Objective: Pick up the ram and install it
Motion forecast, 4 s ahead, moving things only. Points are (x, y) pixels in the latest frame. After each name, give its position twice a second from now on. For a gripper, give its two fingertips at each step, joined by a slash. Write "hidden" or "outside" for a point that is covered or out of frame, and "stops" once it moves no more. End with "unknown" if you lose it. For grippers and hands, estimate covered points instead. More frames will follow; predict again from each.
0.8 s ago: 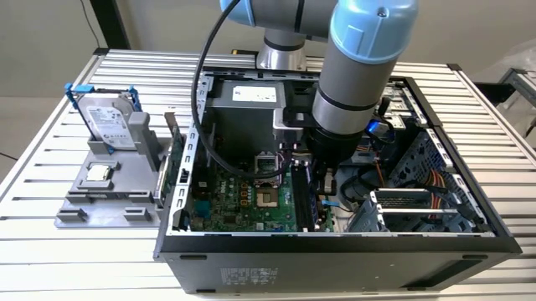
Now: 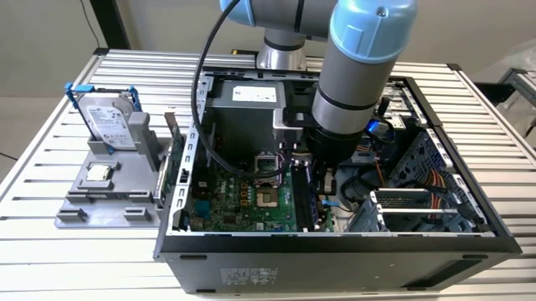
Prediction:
gripper: (314, 191)/(314, 191) (314, 191)/(314, 191) (315, 188)/(315, 188) (316, 185)/(316, 185) (317, 182)/(317, 182) (318, 179)/(318, 179) (319, 177)/(319, 177) (320, 173)/(320, 173) (321, 171)/(321, 171)

